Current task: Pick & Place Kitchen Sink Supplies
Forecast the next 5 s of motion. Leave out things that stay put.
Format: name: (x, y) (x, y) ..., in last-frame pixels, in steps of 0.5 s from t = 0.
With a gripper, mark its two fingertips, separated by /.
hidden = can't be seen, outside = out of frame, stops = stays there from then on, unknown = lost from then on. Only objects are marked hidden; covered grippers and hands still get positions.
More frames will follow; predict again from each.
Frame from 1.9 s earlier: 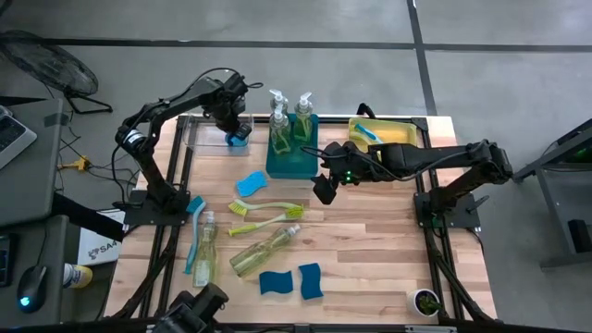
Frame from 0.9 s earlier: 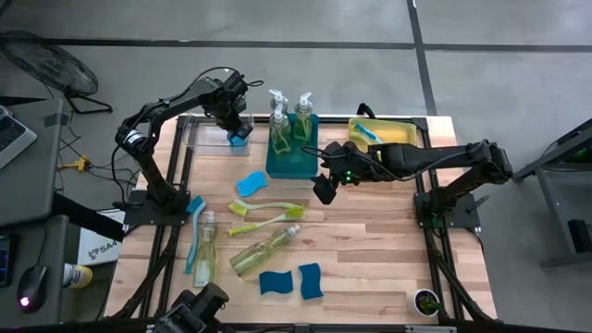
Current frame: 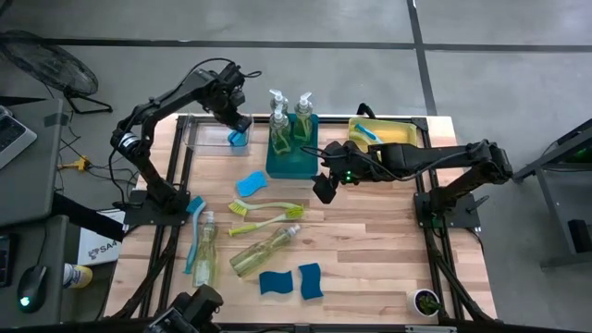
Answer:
robot's left gripper: (233, 126)/(237, 129) (234, 123)/(238, 126) (237, 135)/(240, 138) (233, 163)/(236, 167) (232, 191)/(234, 196) (215, 188)/(217, 193) (213, 187)/(214, 191) stops
robot's right gripper: (311, 178)/(320, 166) (311, 178)/(320, 166) (311, 184)/(320, 172) (310, 201)/(318, 186) (302, 234)/(303, 216) (291, 250)/(288, 233) (283, 246)/(279, 229) (280, 246)/(277, 228) (283, 249)/(276, 228) (285, 250)/(277, 231) (283, 252)/(276, 233)

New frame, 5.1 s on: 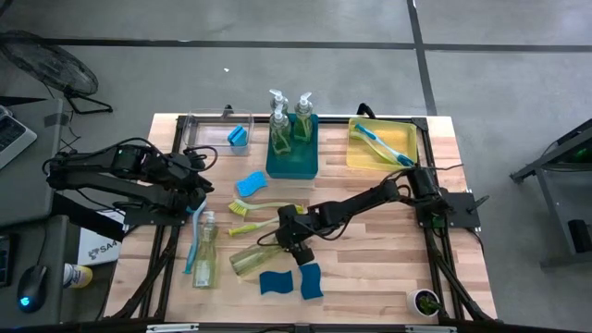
clear soap pump bottle: (263, 253) (267, 254) (271, 252) (276, 237) (290, 207) (302, 172) (302, 164) (302, 156) (302, 148) (302, 141) (303, 136)
robot's right gripper: (284, 252)/(277, 234) (284, 253)/(279, 236) (292, 253)/(289, 236) (295, 243)/(294, 225) (308, 213)/(311, 195) (317, 181)/(324, 166) (325, 160)/(332, 143) (313, 157)/(318, 141) (317, 160)/(323, 144) (319, 149)/(325, 134) (319, 141)/(324, 125)

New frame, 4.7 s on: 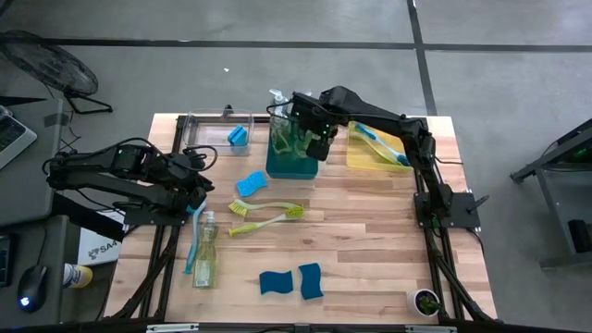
robot's right gripper: (320, 145)/(326, 130) (320, 140)/(324, 124) (322, 138)/(325, 122) (322, 141)/(323, 124) (319, 139)/(319, 122) (315, 140)/(315, 121) (311, 138)/(310, 119) (309, 137)/(308, 118) (306, 136)/(306, 117) (297, 137)/(298, 119) (297, 132)/(298, 114)

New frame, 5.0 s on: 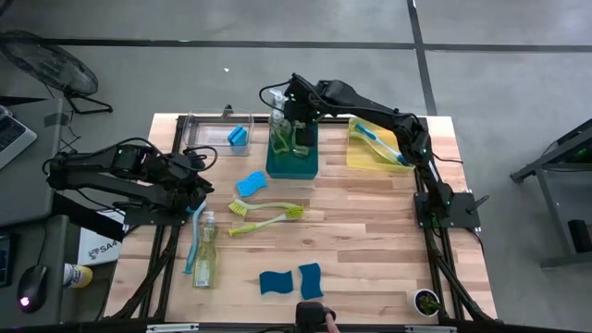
robot's left gripper: (211, 185)/(213, 189) (211, 185)/(213, 189) (211, 185)/(213, 189) (211, 185)/(213, 189) (212, 185)/(214, 189) (228, 191)/(230, 200) (243, 196)/(244, 210) (252, 207)/(253, 220) (250, 215)/(250, 228) (244, 224)/(244, 237) (239, 225)/(240, 237)
robot's right gripper: (297, 132)/(298, 114) (300, 134)/(302, 112) (306, 138)/(308, 115) (316, 131)/(323, 108) (317, 159)/(326, 137) (313, 176)/(324, 153) (316, 196)/(328, 173) (322, 209)/(337, 190) (337, 219)/(349, 200) (343, 228)/(354, 208) (342, 228)/(353, 208)

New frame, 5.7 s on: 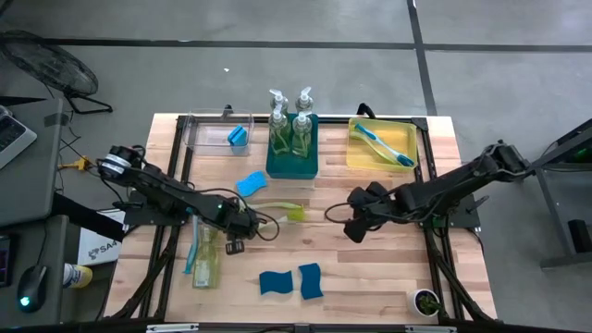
green and white dish brush: (271, 222) (290, 222) (309, 205) (315, 197) (322, 189) (332, 181) (344, 171) (349, 169) (358, 167) (363, 168) (363, 166)
robot's left gripper: (242, 228)/(242, 232) (259, 224)/(260, 228) (274, 206)/(274, 211) (284, 190)/(284, 195) (284, 186)/(284, 191) (295, 184)/(296, 189) (307, 177)/(308, 182) (309, 179)/(310, 184) (321, 180)/(322, 185) (327, 185)/(328, 191) (330, 184)/(330, 189)
robot's right gripper: (342, 223)/(353, 203) (344, 214)/(356, 196) (352, 211)/(360, 192) (345, 185)/(352, 160) (326, 191)/(328, 165) (349, 167)/(361, 144) (368, 173)/(383, 154) (369, 189)/(380, 170) (364, 192)/(377, 174) (351, 179)/(365, 160) (350, 184)/(360, 162)

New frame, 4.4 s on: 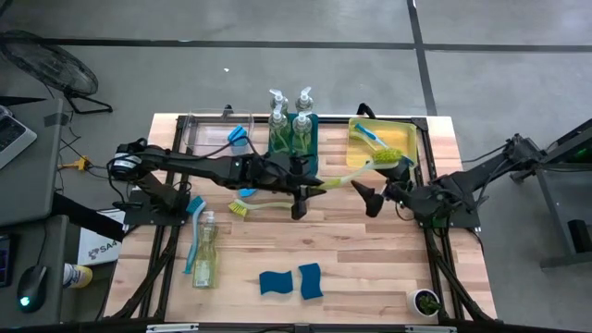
green and white dish brush: (364, 168) (363, 167) (363, 165) (363, 164) (363, 163) (368, 158) (379, 144) (379, 130) (378, 135) (378, 141) (379, 143)
robot's left gripper: (326, 185)/(326, 190) (330, 184)/(330, 189) (330, 184)/(330, 189) (330, 184)/(330, 189) (330, 183)/(331, 188) (328, 179)/(330, 192) (307, 157)/(311, 175) (299, 142)/(301, 158) (295, 124)/(295, 139) (288, 112)/(288, 126) (288, 113)/(288, 127)
robot's right gripper: (351, 182)/(365, 164) (351, 181)/(361, 160) (349, 180)/(356, 160) (349, 172)/(353, 162) (351, 167)/(351, 166) (355, 161)/(355, 160) (371, 147)/(372, 146) (375, 133)/(377, 132) (376, 130)/(377, 128) (380, 138)/(381, 136) (378, 137)/(379, 136)

